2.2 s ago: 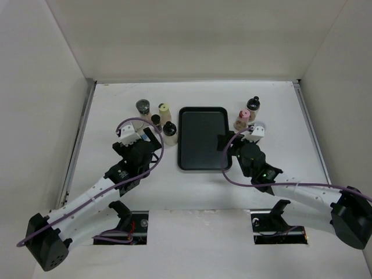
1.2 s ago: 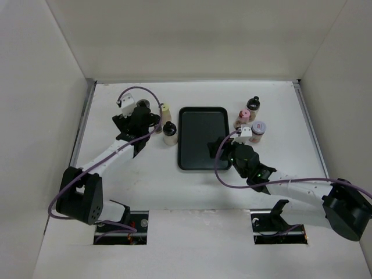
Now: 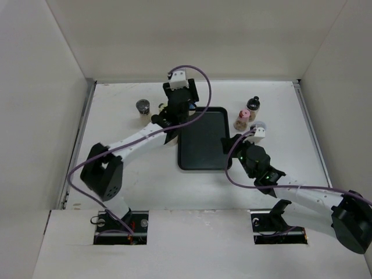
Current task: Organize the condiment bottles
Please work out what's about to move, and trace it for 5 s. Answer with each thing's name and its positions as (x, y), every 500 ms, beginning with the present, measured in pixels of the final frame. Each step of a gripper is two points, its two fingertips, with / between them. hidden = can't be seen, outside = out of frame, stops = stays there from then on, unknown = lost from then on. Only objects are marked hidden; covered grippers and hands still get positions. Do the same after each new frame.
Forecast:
tall jar with blue label: (188, 103) (195, 111) stops
white bottle with black cap: (170, 134) (170, 134) hidden (170, 134) (170, 134) (170, 131) (194, 126) (213, 120) (215, 116) stops
robot's left gripper: (178, 88)/(191, 86) (189, 101)/(201, 101) (184, 99)/(203, 98) (157, 107)/(178, 103) (157, 129)/(176, 127) (159, 125)/(172, 123) (190, 116)/(203, 116) (212, 109)/(223, 110) (210, 105)/(230, 108) (193, 104)/(214, 105) (144, 145)/(161, 139)
robot's right gripper: (222, 138)/(228, 138) (222, 137)/(231, 138) (221, 138)/(231, 139) (218, 138)/(233, 139) (215, 141)/(231, 142) (215, 141)/(230, 142) (232, 136)/(235, 137) (241, 134)/(248, 137) (241, 132)/(251, 137) (252, 134)/(258, 137) (253, 124)/(269, 135)

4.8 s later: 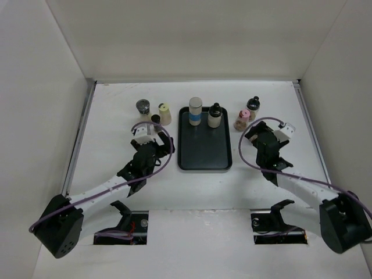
short jar with white lid: (257, 132) hidden (247, 135) (214, 130) (202, 126) stops
robot's left gripper: (153, 142)/(171, 137) (144, 147)/(161, 140) (145, 147)/(161, 140) (145, 147)/(161, 140) (144, 147)/(160, 140) (143, 140)/(159, 133) (148, 127)/(164, 122) (154, 119)/(162, 117) (157, 115)/(166, 113) (181, 125)/(189, 124) (185, 126)/(193, 126)
robot's right gripper: (253, 127)/(268, 138) (255, 124)/(268, 131) (244, 128)/(257, 133) (202, 123)/(215, 124) (195, 120)/(209, 120) (194, 119)/(212, 117) (209, 146)/(218, 145) (210, 146)/(221, 145) (214, 144)/(226, 144) (220, 141)/(233, 143) (221, 141)/(234, 143)

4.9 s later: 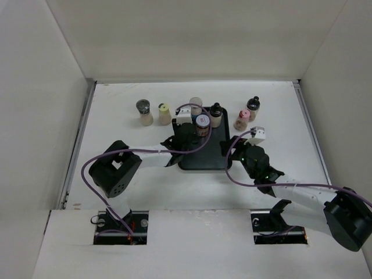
pink-capped bottle: (242, 120) (242, 120) (242, 120) (242, 120) (242, 120) (242, 120) hidden (217, 132) stops
robot's left gripper: (184, 126)/(192, 126) (186, 127)/(194, 127) (183, 129)/(199, 129) (167, 127)/(188, 124) (144, 146)/(162, 139) (146, 146)/(163, 139) (145, 147)/(162, 139) (144, 146)/(160, 138) (146, 137)/(162, 130) (156, 114)/(172, 110) (158, 110)/(170, 109)
robot's right gripper: (221, 142)/(234, 143) (221, 141)/(235, 143) (222, 140)/(236, 142) (230, 139)/(243, 143) (242, 116)/(259, 124) (240, 113)/(250, 116) (221, 118)/(232, 119) (211, 128)/(226, 128) (227, 134)/(236, 135) (221, 140)/(236, 142) (220, 139)/(235, 141)

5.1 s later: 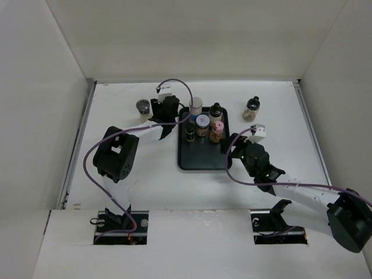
grinder with grey top: (145, 112) (145, 112) (145, 112) (145, 112) (145, 112) (145, 112) hidden hidden (146, 113) (154, 121) (177, 136)
robot's left gripper: (158, 110)/(169, 108) (160, 111)/(170, 110) (170, 131)/(180, 132) (197, 141)/(206, 143) (201, 134)/(211, 137) (196, 133)/(212, 137) (169, 109)/(190, 108) (134, 109)/(154, 103) (135, 106)/(151, 100) (143, 111)/(155, 107) (173, 128)/(187, 128)
robot's right gripper: (220, 139)/(235, 141) (220, 140)/(236, 142) (228, 137)/(244, 141) (236, 136)/(250, 143) (236, 135)/(251, 142) (236, 137)/(250, 143) (236, 136)/(251, 142) (235, 137)/(250, 143) (233, 137)/(247, 143) stops

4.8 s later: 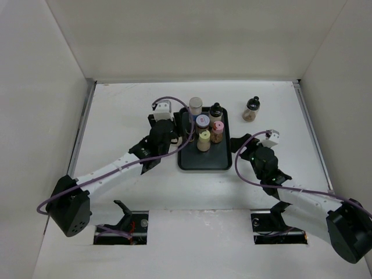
grinder with grey top: (173, 133) (185, 142) (191, 147) stops
tan spice bottle with black cap: (251, 109) (251, 109) (251, 109) (251, 109) (251, 109) (250, 115) (248, 120) (218, 152) stops
robot's left gripper: (166, 122)/(180, 121) (183, 137)/(197, 139) (182, 138)/(201, 140) (146, 135)/(167, 130) (137, 148)/(155, 140) (142, 150)/(159, 142) (143, 149)/(160, 141) (143, 149)/(159, 140) (140, 150)/(157, 141) (135, 148)/(152, 139) (143, 147)/(161, 139)
robot's right gripper: (231, 138)/(246, 144) (231, 138)/(246, 143) (231, 139)/(247, 145) (240, 130)/(248, 134) (251, 102)/(268, 110) (249, 107)/(262, 111) (235, 124)/(249, 126) (213, 150)/(228, 149) (207, 151)/(226, 150) (250, 120)/(268, 129) (245, 126)/(262, 134)

